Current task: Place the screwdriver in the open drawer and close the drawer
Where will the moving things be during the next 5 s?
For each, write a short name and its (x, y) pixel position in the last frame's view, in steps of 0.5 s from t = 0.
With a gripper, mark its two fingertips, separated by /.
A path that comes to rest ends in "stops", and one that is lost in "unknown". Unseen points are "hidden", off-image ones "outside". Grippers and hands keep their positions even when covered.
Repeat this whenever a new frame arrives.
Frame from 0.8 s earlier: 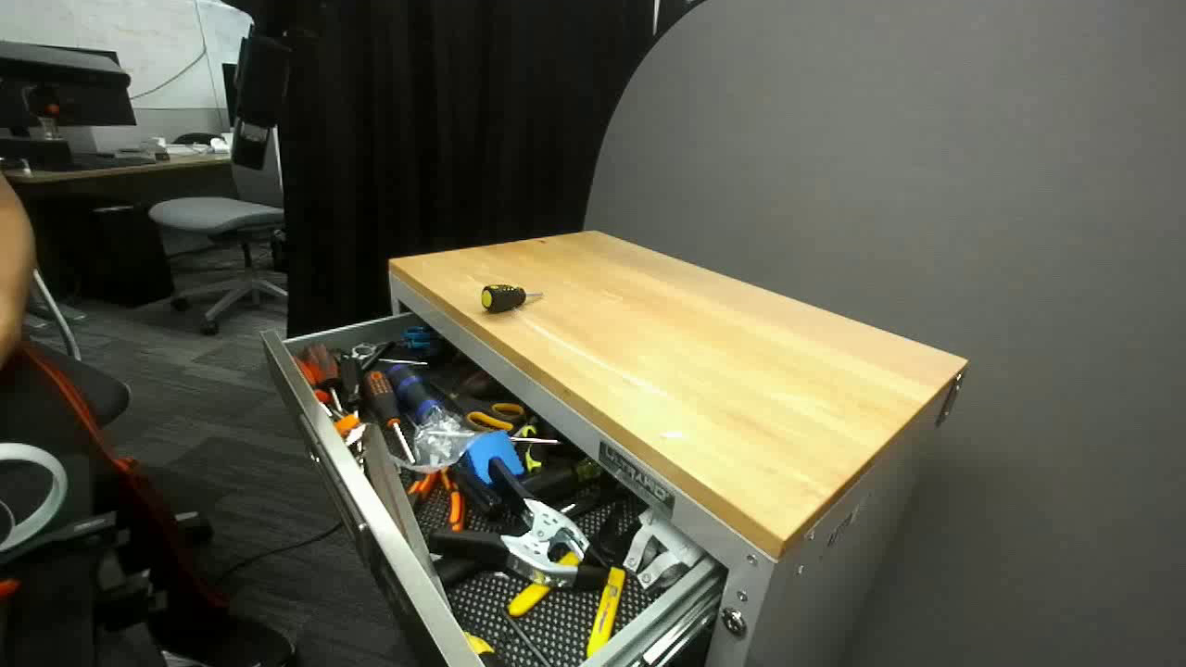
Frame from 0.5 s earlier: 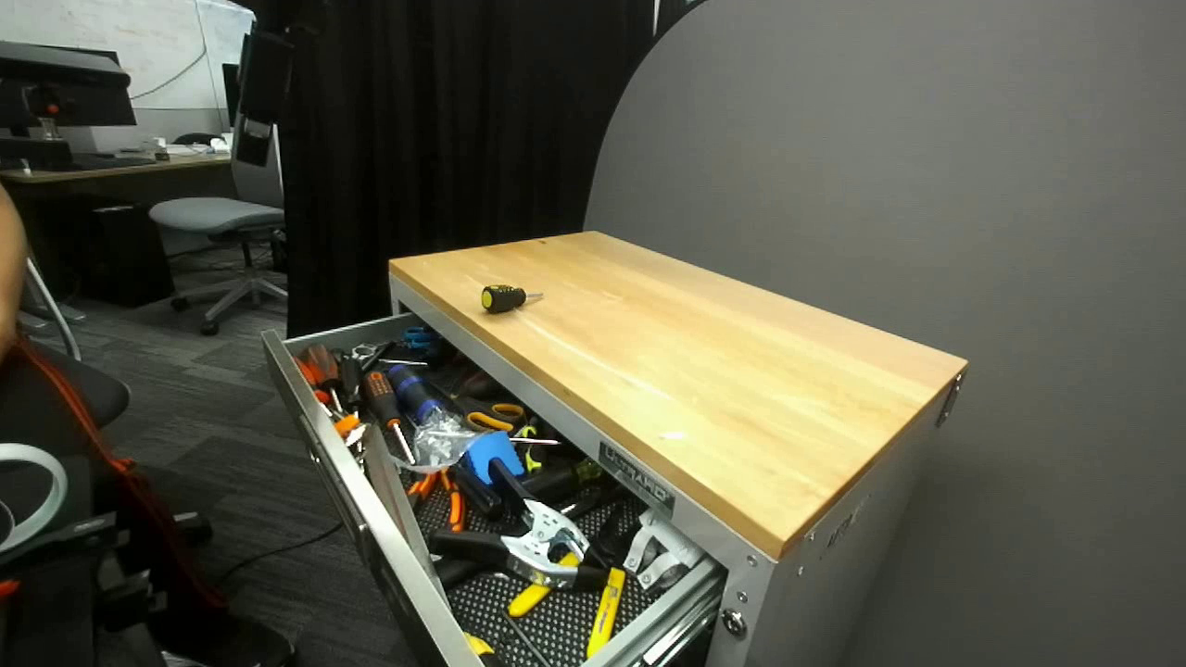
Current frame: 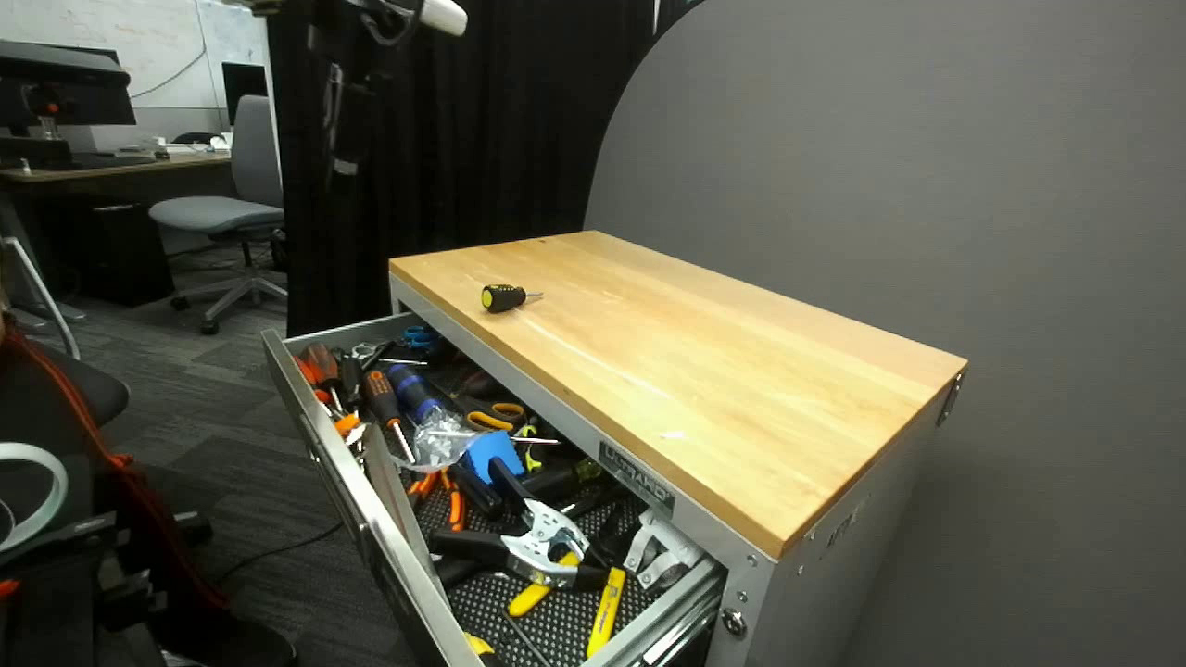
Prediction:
stubby black and yellow screwdriver: (508, 298) (508, 298) (503, 297) (499, 295) (471, 303) (432, 348) (474, 394) (464, 396) stops
gripper: (341, 197)/(335, 174) (459, 272)/(440, 250) (510, 321)/(488, 304) (522, 296)/(514, 292) (502, 312)/(495, 308) (445, 316)/(441, 309) (383, 336)/(375, 316) (309, 359)/(305, 333) (329, 330)/(334, 298) (307, 318)/(314, 283) (256, 365)/(269, 327)

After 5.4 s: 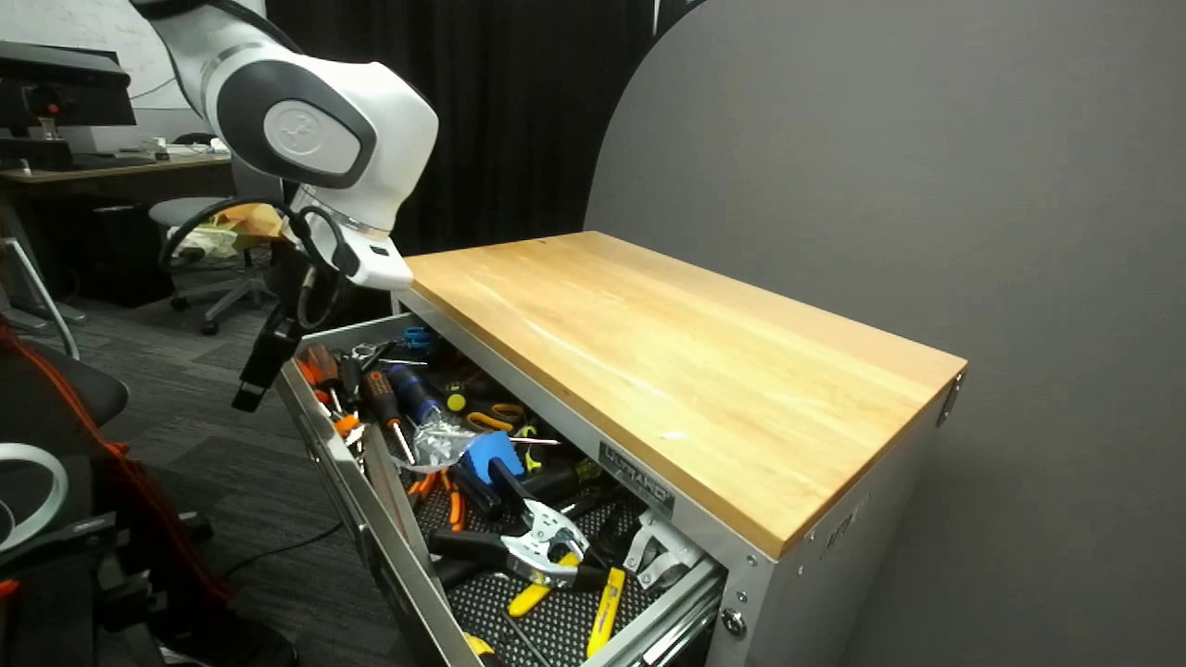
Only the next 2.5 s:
metal tool drawer: (482, 493) (491, 490) (527, 482) (568, 473) (593, 467) (595, 467)
gripper: (245, 409)/(262, 379) (273, 425)/(278, 417) (330, 398)/(330, 397) (396, 388)/(397, 387) (431, 375)/(432, 373) (416, 346)/(418, 327)

